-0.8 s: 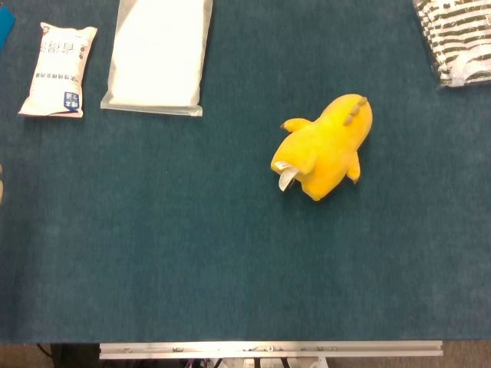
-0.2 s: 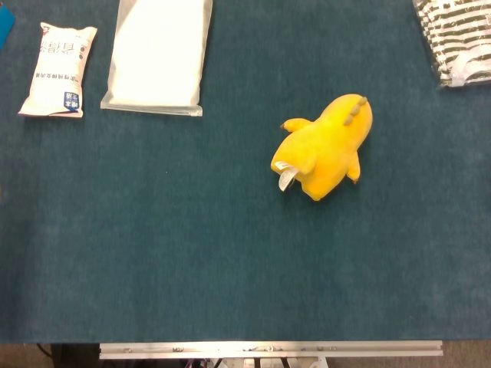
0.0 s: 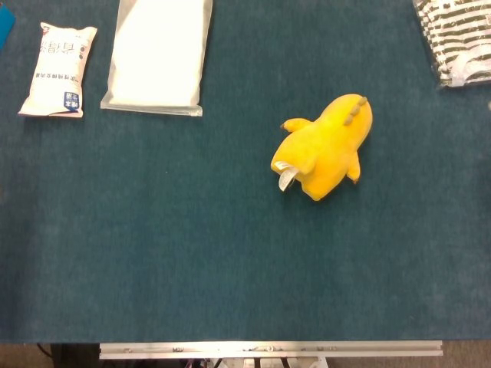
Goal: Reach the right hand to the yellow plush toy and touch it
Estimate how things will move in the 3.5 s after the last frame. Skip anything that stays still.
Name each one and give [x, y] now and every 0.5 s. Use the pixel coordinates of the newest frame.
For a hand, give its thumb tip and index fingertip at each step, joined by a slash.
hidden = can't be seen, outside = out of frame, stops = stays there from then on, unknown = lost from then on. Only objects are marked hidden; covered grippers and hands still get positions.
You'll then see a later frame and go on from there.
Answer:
right robot hand: outside [418, 160]/[393, 100] [385, 160]/[360, 102] [367, 160]/[342, 103] [367, 162]/[343, 105] [376, 163]/[352, 106] [409, 145]/[390, 81] outside

